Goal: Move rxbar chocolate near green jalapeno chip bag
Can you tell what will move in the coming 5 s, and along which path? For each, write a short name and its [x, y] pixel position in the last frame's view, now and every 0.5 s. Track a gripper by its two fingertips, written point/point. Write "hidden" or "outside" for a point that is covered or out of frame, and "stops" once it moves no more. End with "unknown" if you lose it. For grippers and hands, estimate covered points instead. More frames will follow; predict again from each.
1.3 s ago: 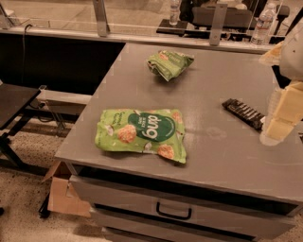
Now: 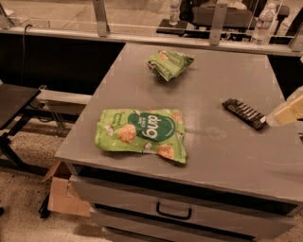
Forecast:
black chocolate RXBAR: [245, 114] [245, 114] [245, 114] [245, 114] [245, 114] [232, 100] [219, 86] [200, 78] [189, 72] [183, 69] [182, 78]
robot gripper: [267, 121]/[301, 59] [258, 125]/[294, 76] [249, 129]/[286, 94] [244, 128]/[275, 99] [240, 122]/[260, 104] [229, 107]/[244, 92] [218, 91]/[227, 80] [200, 81]/[209, 71] [190, 76]/[198, 66] [183, 73]/[192, 64] [179, 77]/[195, 60]

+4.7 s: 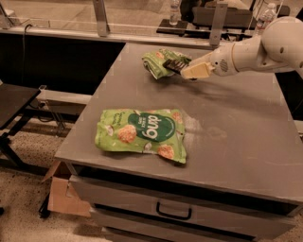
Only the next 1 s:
black chocolate RXBAR: [181, 69] [182, 78] [182, 78]
robot gripper: [181, 73]/[190, 64] [184, 78]/[204, 60] [199, 81]/[231, 57]

